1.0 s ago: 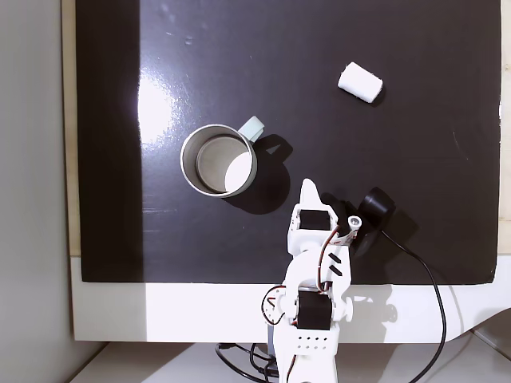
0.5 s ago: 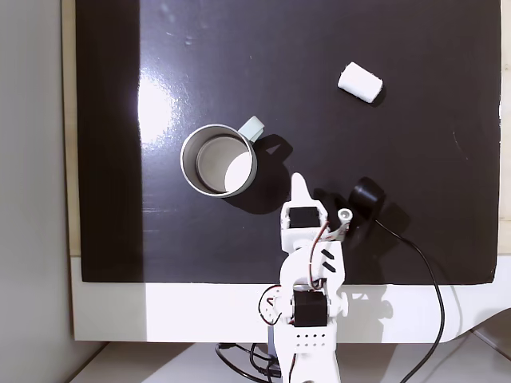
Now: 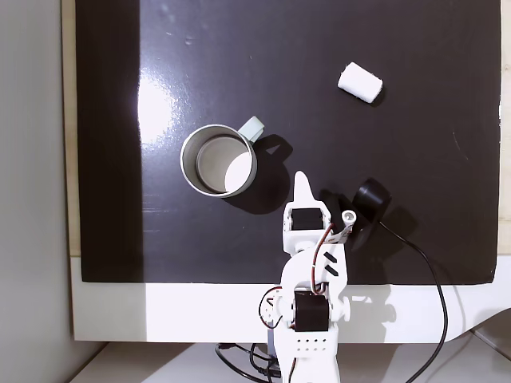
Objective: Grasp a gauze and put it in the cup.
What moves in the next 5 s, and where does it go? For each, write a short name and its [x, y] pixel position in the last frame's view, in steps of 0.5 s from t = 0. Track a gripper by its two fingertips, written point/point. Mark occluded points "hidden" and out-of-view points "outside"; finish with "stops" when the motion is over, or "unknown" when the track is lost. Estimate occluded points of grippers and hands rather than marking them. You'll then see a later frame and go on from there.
white gauze roll: [360, 82] [360, 82] [360, 82] [360, 82] [360, 82] [360, 82] hidden [353, 91] [334, 104] [293, 120] hidden
gripper: [302, 172]/[302, 172] [307, 151]/[307, 151] [334, 126]/[351, 101] [339, 118]/[360, 85] [345, 104]/[366, 73] [348, 107]/[367, 78] [346, 108]/[352, 101] [354, 98]/[358, 92] [344, 106]/[348, 99] [263, 132]/[263, 125] [208, 173]/[205, 167]

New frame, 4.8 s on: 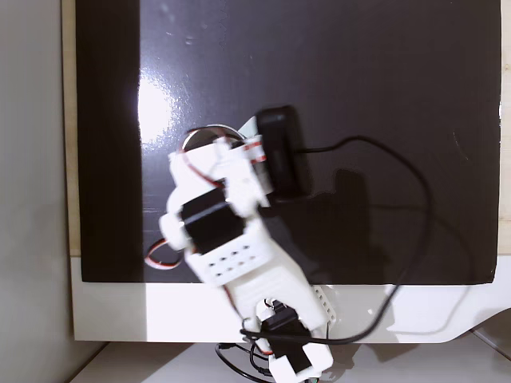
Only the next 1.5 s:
gripper: [212, 164]/[210, 157] [222, 167]/[221, 160] [217, 170]/[215, 163] [218, 171]/[207, 131]

